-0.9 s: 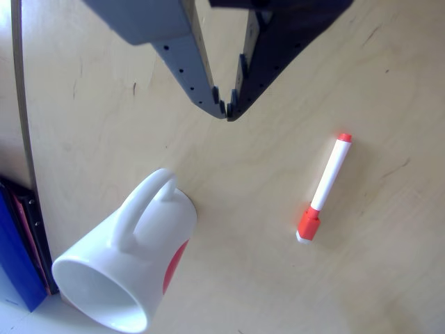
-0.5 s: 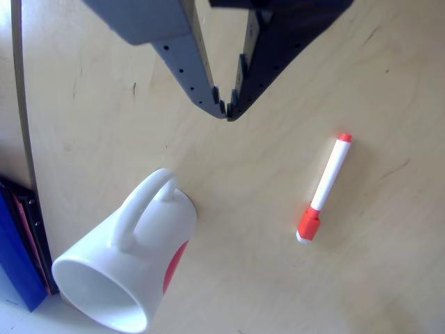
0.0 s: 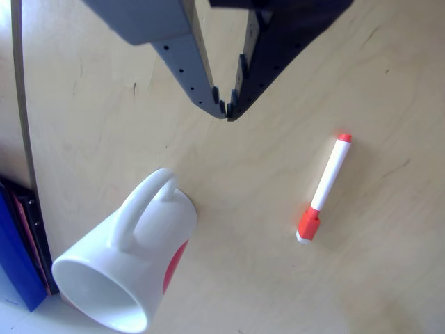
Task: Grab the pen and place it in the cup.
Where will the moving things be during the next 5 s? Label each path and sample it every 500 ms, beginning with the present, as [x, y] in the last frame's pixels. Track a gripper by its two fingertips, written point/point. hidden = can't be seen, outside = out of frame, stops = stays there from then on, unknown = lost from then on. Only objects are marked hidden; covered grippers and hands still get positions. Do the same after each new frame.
white marker pen with red cap: [325, 188] [325, 188] [303, 165] [281, 141] [259, 118] [232, 134] [205, 150] [194, 159] [206, 160] [223, 159] [223, 159]
grey and black gripper: [225, 118]/[229, 120] [225, 118]/[229, 120] [204, 120]/[229, 120] [183, 121]/[229, 120] [163, 122]/[229, 120] [163, 122]/[229, 120] [164, 122]/[229, 120] [164, 122]/[229, 120] [183, 122]/[230, 120] [211, 120]/[230, 120] [211, 120]/[230, 120]

